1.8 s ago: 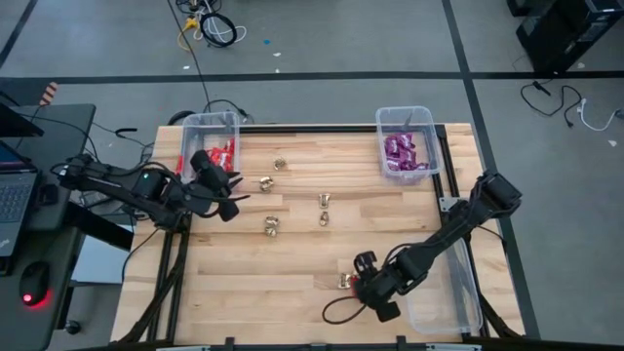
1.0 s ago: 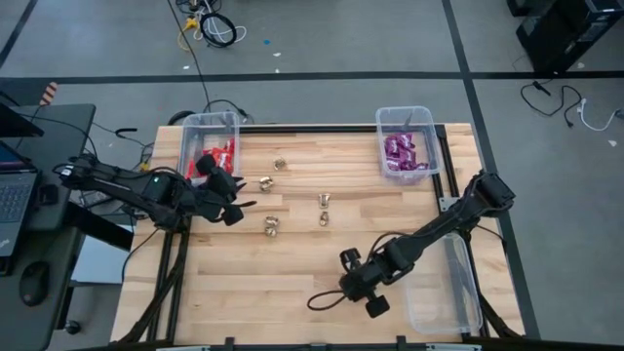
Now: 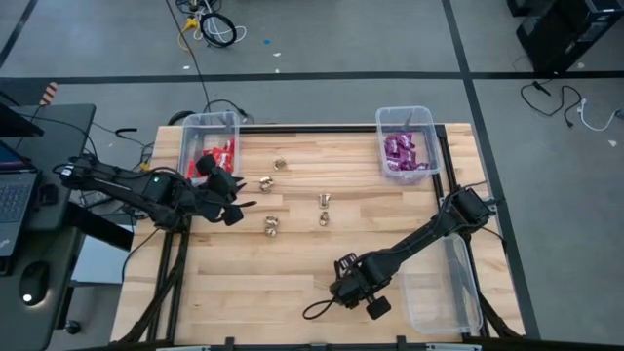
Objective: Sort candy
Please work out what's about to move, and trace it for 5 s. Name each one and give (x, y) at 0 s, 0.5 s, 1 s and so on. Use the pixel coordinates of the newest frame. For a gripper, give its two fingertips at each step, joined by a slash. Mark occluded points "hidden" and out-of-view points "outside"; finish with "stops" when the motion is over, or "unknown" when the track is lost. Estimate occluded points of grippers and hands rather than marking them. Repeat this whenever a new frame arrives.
red candy packet: hidden hidden (361, 280) (361, 280) (361, 280) hidden hidden (335, 250) (334, 249) hidden hidden
gold wrapped candy: hidden hidden hidden hidden hidden (333, 273) hidden (323, 253) (323, 253) hidden (297, 264)
robot's left gripper: (243, 179)/(246, 184) (243, 179)/(245, 184) (243, 180)/(245, 185) (242, 181)/(244, 186) (242, 182)/(244, 187) (241, 182)/(243, 187) (241, 183)/(243, 187) (243, 192)/(244, 197) (255, 207)/(256, 212) (258, 212)/(259, 217) (263, 230)/(263, 235)
robot's right gripper: (359, 293)/(359, 293) (354, 289)/(354, 289) (359, 271)/(359, 271) (354, 282)/(354, 282) (366, 272)/(366, 272) (362, 290)/(362, 290) (344, 274)/(344, 274) (341, 260)/(341, 260) (342, 250)/(342, 250) (329, 255)/(329, 255) (308, 256)/(308, 256)

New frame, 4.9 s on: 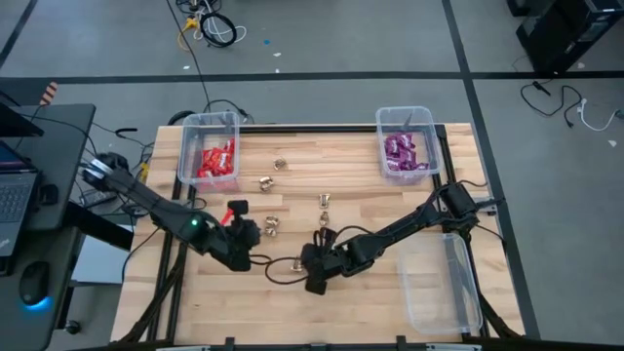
robot's left gripper: (260, 229)/(260, 234) (278, 239)/(278, 244) (287, 248)/(286, 254) (287, 251)/(287, 256) (291, 252)/(291, 257) (298, 258)/(298, 263) (301, 257)/(301, 262) (308, 252)/(309, 260) stops
robot's right gripper: (305, 258)/(305, 258) (315, 254)/(315, 254) (320, 263)/(320, 263) (326, 259)/(326, 259) (342, 242)/(342, 242) (350, 247)/(350, 247) (341, 255)/(341, 255) stops

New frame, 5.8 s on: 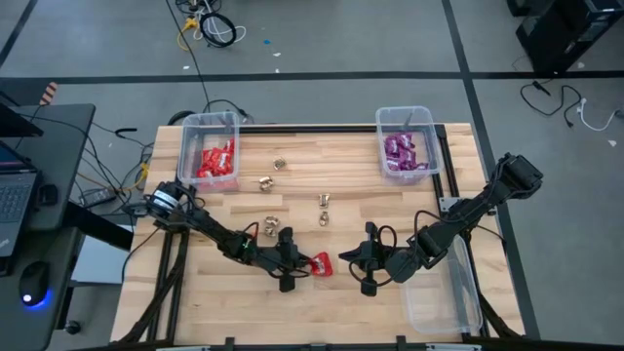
red candy packet: (321, 264) (318, 274) (318, 274) (318, 274) (318, 274) (318, 274) (318, 274) (318, 272) (321, 271) (318, 264) (295, 232)
robot's left gripper: (312, 260)/(312, 262) (309, 264)/(309, 272) (314, 258)/(313, 271) (312, 261)/(311, 274) (315, 256)/(314, 268) (318, 259)/(318, 271) (315, 259)/(315, 271) (314, 260)/(314, 268) (318, 268)/(318, 268) (315, 263)/(315, 263) (290, 233)/(290, 233)

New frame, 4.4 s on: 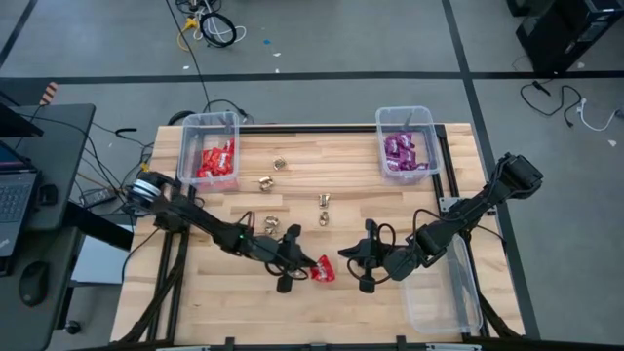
red candy packet: (322, 269) (302, 244) (265, 186) (229, 148) (223, 147) (222, 149) (222, 152) (220, 155) stops
robot's left gripper: (317, 265)/(317, 265) (297, 241)/(297, 241) (260, 184)/(260, 184) (218, 147)/(218, 147) (210, 144)/(210, 144) (213, 146)/(213, 146) (210, 144)/(214, 147) (229, 145)/(234, 150) (259, 181)/(260, 188) (262, 208)/(262, 216) (263, 221)/(263, 229)
robot's right gripper: (339, 252)/(339, 252) (339, 246)/(339, 246) (337, 236)/(337, 236) (336, 234)/(336, 234) (334, 233)/(334, 233) (334, 234)/(334, 234) (334, 234)/(334, 234) (333, 234)/(333, 234) (327, 231)/(327, 231) (335, 226)/(335, 226) (349, 242)/(349, 242)

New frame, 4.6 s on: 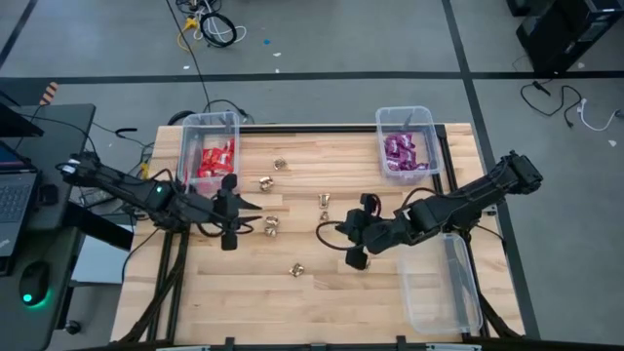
robot's left gripper: (261, 209)/(261, 216) (264, 221)/(263, 229) (262, 221)/(262, 228) (260, 218)/(261, 225) (258, 215)/(260, 222) (258, 214)/(259, 221) stops
robot's right gripper: (336, 229)/(336, 229) (351, 244)/(351, 244) (353, 254)/(353, 252) (358, 262)/(359, 255) (362, 270)/(362, 256) (362, 274)/(363, 256) (363, 272)/(365, 257) (358, 267)/(359, 256) (358, 265)/(359, 256) (359, 262)/(359, 260) (359, 262)/(359, 262)

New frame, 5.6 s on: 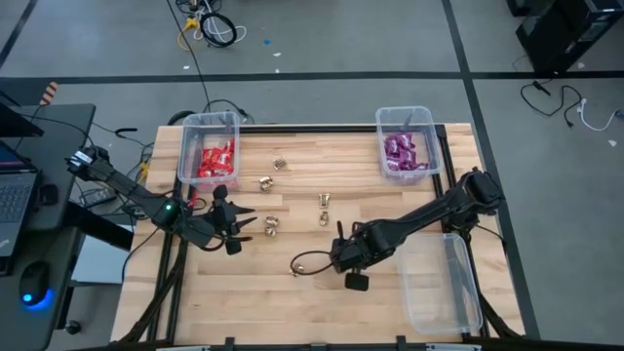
robot's right gripper: (351, 261)/(351, 261) (361, 249)/(361, 249) (403, 242)/(403, 242) (422, 250)/(422, 250) (424, 265)/(424, 265) (425, 280)/(425, 280) (430, 288)/(430, 288) (432, 287)/(432, 286) (433, 288)/(433, 285) (437, 290)/(437, 287) (442, 287)/(442, 285)

